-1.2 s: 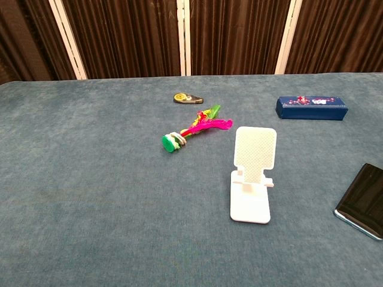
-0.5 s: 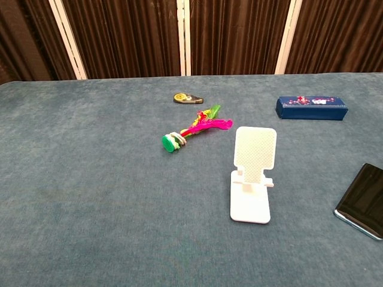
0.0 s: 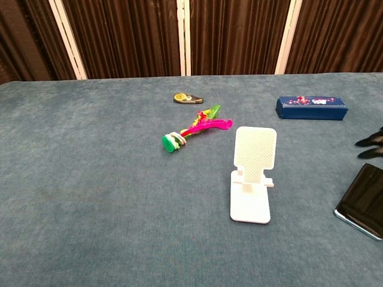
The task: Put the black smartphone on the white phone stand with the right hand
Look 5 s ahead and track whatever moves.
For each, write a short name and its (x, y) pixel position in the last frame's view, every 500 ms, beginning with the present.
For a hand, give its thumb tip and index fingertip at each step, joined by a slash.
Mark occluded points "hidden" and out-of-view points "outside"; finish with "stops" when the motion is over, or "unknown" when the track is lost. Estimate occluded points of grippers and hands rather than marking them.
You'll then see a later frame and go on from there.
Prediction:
black smartphone: (373, 200) (373, 200) (373, 200) (373, 200) (379, 189) (382, 163) (366, 128) (327, 110) (291, 109) (268, 120) (264, 127)
white robot hand with black fingers: (382, 149)/(372, 134) (382, 169)/(347, 153) (382, 181)/(341, 163) (382, 187)/(341, 161) (382, 170)/(356, 148) (382, 138)/(373, 120) (379, 98)/(356, 82) (357, 78)/(308, 64) (315, 76)/(263, 73) (285, 87)/(236, 90) (271, 99)/(232, 100)

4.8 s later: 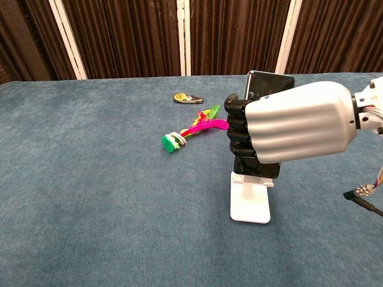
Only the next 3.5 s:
black smartphone: (263, 124) (266, 132) (262, 133) (257, 133) (251, 132) stops
white robot hand with black fingers: (272, 99)/(231, 97) (269, 100)/(233, 106) (270, 100)/(230, 107) (266, 93)/(224, 106) (260, 98)/(218, 107) (258, 104)/(219, 104) (299, 90)/(251, 59) (353, 76)/(287, 3)

